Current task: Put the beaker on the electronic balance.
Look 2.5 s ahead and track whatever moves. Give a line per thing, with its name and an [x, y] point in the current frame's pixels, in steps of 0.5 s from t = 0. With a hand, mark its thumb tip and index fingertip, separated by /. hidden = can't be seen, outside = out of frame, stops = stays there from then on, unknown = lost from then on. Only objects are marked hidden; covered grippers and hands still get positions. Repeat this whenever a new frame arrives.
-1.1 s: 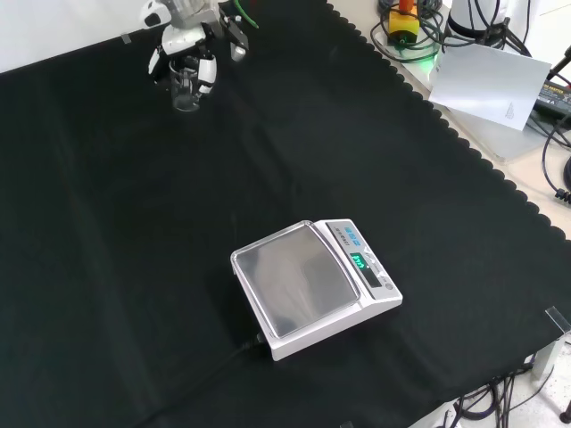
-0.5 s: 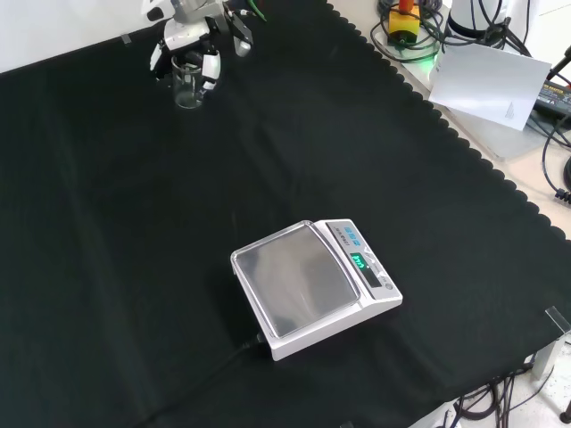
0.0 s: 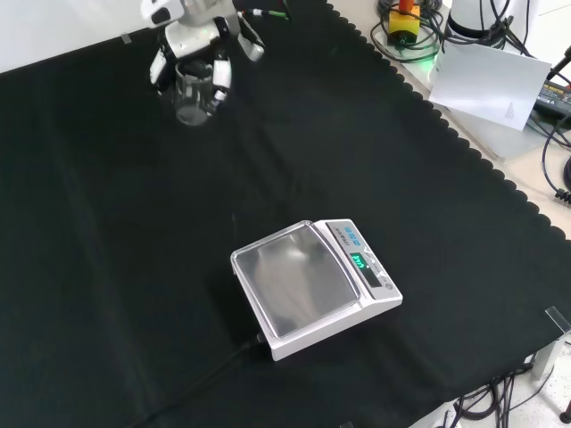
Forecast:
clear glass beaker: [193, 94] [243, 158] [278, 202] [290, 221] [295, 232] [300, 242]
five-fingered robot hand: [212, 108]/[171, 96] [267, 174]/[222, 170] [306, 216]/[257, 220] [321, 231]/[266, 242] [330, 237]/[265, 258] [338, 244]/[264, 274]

